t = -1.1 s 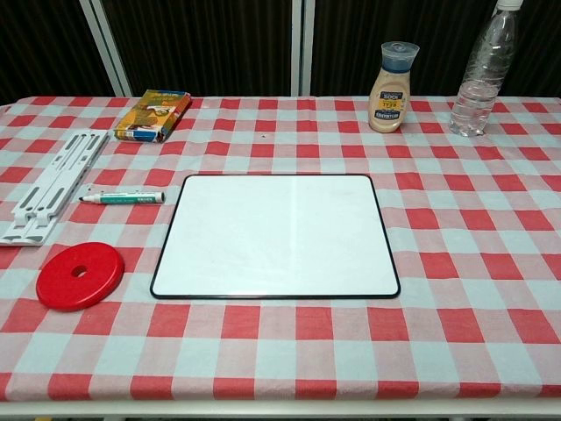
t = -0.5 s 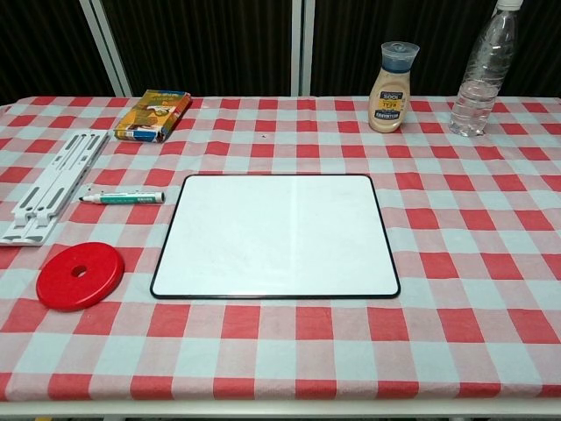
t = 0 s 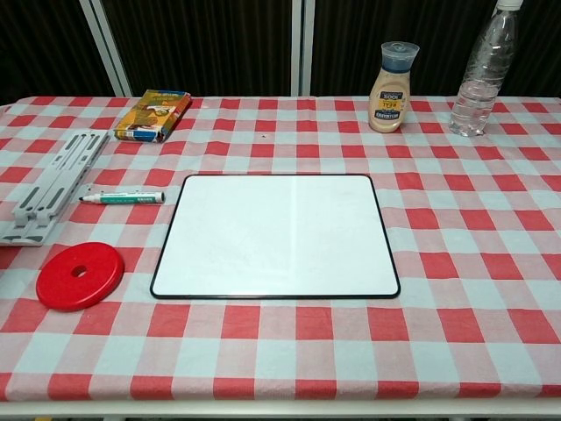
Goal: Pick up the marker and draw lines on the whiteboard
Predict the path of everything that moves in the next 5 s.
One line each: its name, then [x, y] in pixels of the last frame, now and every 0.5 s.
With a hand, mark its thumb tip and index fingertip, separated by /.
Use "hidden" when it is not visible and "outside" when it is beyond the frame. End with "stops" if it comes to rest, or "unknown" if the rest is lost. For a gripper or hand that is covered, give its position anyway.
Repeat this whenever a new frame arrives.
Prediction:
green and white marker: [123, 198] [123, 198] [123, 198] [122, 199] [130, 188] [149, 160] [234, 155] [258, 175] [252, 191] [291, 195] [292, 185]
five-fingered robot hand: outside [103, 186]/[123, 159] [131, 203]/[144, 183] [135, 205]/[144, 189] [143, 194]/[150, 180] [164, 161]/[167, 146] [244, 154]/[247, 139] [268, 174]/[271, 160] [262, 191]/[266, 178] [302, 197]/[307, 182] [303, 187]/[309, 171]

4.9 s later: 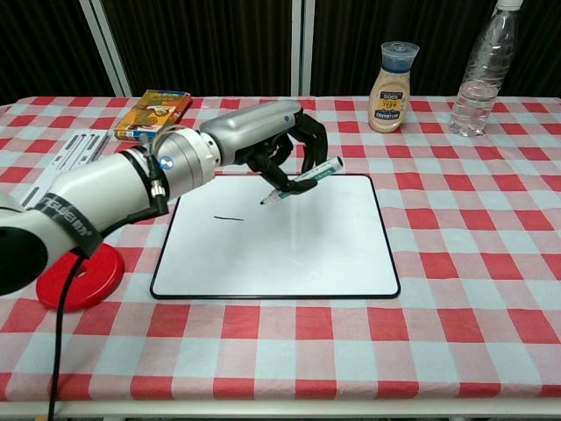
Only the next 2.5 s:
green and white marker: [303, 182] [247, 200] [264, 210] [293, 195] [209, 148] [128, 177]
five-fingered robot hand: [314, 183]/[320, 168] [258, 202]/[264, 187] [276, 212]/[281, 197] [305, 198]/[311, 183] [222, 154]/[230, 140] [143, 186]/[152, 175]

